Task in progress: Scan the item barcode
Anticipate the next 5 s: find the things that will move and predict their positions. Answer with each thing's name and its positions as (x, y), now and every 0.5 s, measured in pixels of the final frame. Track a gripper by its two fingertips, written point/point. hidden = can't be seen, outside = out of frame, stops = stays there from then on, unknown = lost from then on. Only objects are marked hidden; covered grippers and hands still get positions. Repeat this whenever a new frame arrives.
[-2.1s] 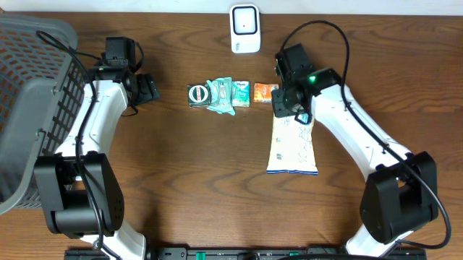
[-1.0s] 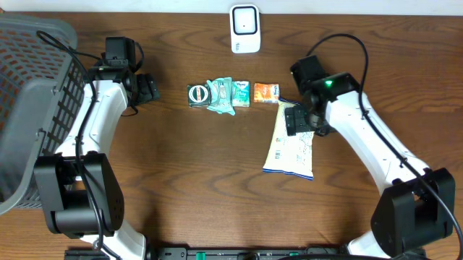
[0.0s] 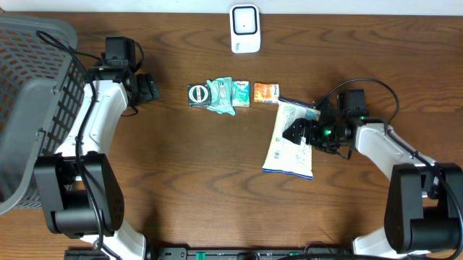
white and yellow snack bag: (292, 139) (286, 139) (284, 139) (297, 144) (305, 146) stops
right gripper: (283, 135)/(307, 142) (285, 140)/(302, 144) (288, 142)/(297, 144) (299, 133)/(303, 139) (310, 136)/(315, 148) (306, 137)/(318, 144) (302, 120)/(318, 124) (303, 113)/(318, 118) (307, 110)/(322, 112) (311, 115)/(331, 118) (301, 127)/(320, 131)

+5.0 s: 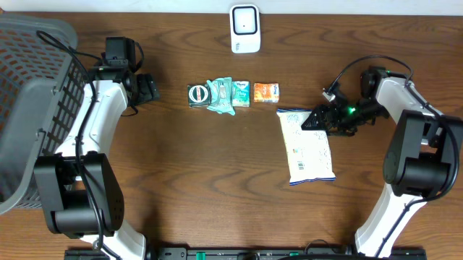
white and yellow snack bag: (306, 146) (302, 147) (302, 142) (307, 85) (281, 87) (279, 90) (276, 94) (273, 96) (273, 96) (282, 104) (292, 113)
right gripper: (301, 127)/(320, 131) (295, 141)/(307, 141) (295, 136)/(302, 138) (300, 83)/(306, 87) (276, 84)/(281, 86) (273, 87)/(278, 89) (270, 90)/(275, 92) (267, 92)/(273, 94) (267, 92)/(273, 94) (276, 99)/(281, 101) (287, 108)/(292, 111)

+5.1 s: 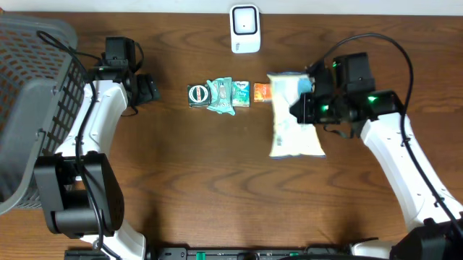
white and yellow snack bag: (294, 115) (317, 132) (300, 145) (297, 145) (297, 145) (297, 145) (297, 145) (297, 145) (295, 145) (295, 124) (287, 96)
right gripper: (289, 110)/(294, 113) (303, 131)/(309, 130) (283, 144)/(291, 142) (265, 130)/(291, 121) (269, 127)/(295, 119) (275, 128)/(301, 121) (282, 131)/(308, 127) (289, 134)/(315, 132) (293, 140)/(308, 139) (296, 121)/(303, 121) (289, 96)/(295, 96)

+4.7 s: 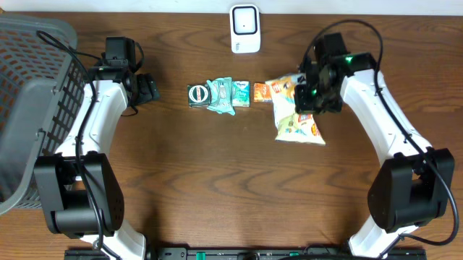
white and yellow snack bag: (295, 110) (282, 87) (265, 47) (255, 21) (250, 8) (250, 10) (250, 13) (250, 16) (304, 16) (377, 40) (410, 63)
right gripper: (297, 108)/(303, 108) (284, 88)/(290, 89) (269, 60)/(274, 61) (257, 32)/(262, 32) (249, 16)/(254, 17) (248, 19)/(254, 20) (248, 22)/(254, 22) (249, 25)/(255, 25) (301, 18)/(307, 18) (371, 38)/(377, 39) (363, 49)/(371, 53)

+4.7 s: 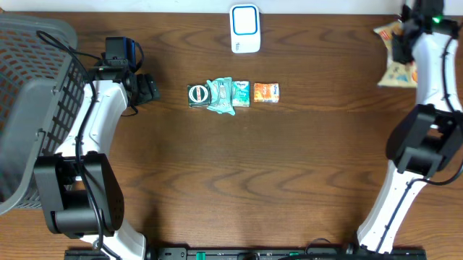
white and yellow snack bag: (402, 56) (416, 68) (431, 79) stops
right gripper: (396, 55)/(402, 56) (341, 45)/(351, 51) (287, 35)/(301, 45) (226, 92)/(243, 95) (218, 108)/(234, 114) (213, 110)/(228, 116) (202, 108)/(216, 114) (198, 102)/(211, 109) stops

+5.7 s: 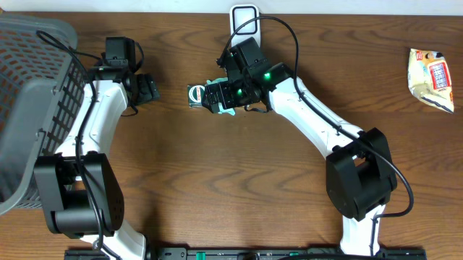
small orange packet: hidden (266, 92) (266, 92) (266, 92) (266, 92) (266, 92) (266, 93) (264, 101) (265, 123) stops
right gripper: (202, 104)/(213, 111) (200, 99)/(213, 108) (226, 75)/(238, 87) (248, 67)/(260, 83) (270, 54)/(280, 72) (278, 51)/(284, 68) (286, 52)/(291, 67) (269, 93)/(277, 98) (270, 117)/(279, 119) (262, 108)/(278, 108) (252, 113)/(269, 111)

